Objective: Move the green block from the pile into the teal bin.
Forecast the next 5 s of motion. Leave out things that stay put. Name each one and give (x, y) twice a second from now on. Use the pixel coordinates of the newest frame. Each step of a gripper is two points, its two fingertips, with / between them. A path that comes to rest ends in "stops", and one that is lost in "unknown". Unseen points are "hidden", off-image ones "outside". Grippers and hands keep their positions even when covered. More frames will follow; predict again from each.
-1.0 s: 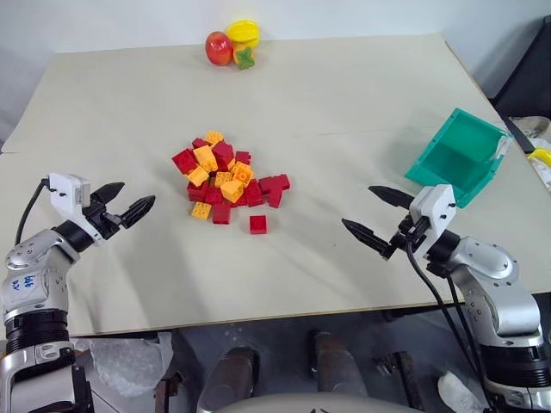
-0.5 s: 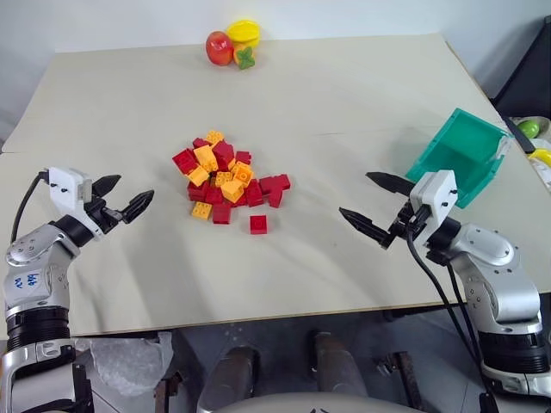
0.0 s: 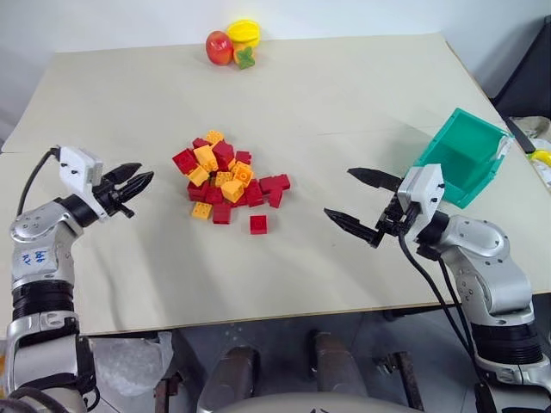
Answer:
green block: hidden hidden (240, 183) (233, 183) (233, 183) (232, 183) (232, 173) (260, 153) (350, 215) (397, 244) (397, 244)
pile of red and yellow blocks: (227, 180) (237, 181) (251, 183) stops
left gripper: (141, 164)/(153, 172) (191, 164)/(194, 167) (233, 170)/(236, 174) (204, 168)/(214, 180) (182, 159)/(203, 187) (217, 152)/(237, 180) (229, 162)/(244, 182) (262, 141)/(275, 161) (342, 186)/(346, 214) (294, 165)/(300, 202) (253, 172)/(260, 212)
right gripper: (324, 208)/(347, 170) (320, 209)/(344, 171) (320, 209)/(345, 170) (317, 206)/(343, 167) (313, 205)/(336, 167) (309, 206)/(332, 169) (313, 210)/(338, 174) (334, 208)/(363, 172) (387, 209)/(424, 176) (430, 244)/(468, 210) (389, 251)/(418, 222)

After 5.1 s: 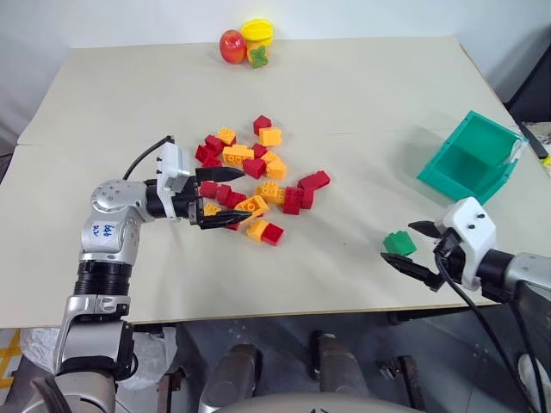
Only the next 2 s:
green block: (397, 244) (403, 230) (449, 168) (456, 160) hidden
left gripper: (244, 173)/(252, 213) (256, 177)/(264, 218) (288, 164)/(300, 204) (323, 154)/(340, 190) (271, 159)/(286, 196)
right gripper: (381, 253)/(408, 225) (380, 239)/(409, 222) (430, 176)/(459, 161) (456, 152)/(464, 135) (386, 190)/(412, 155)

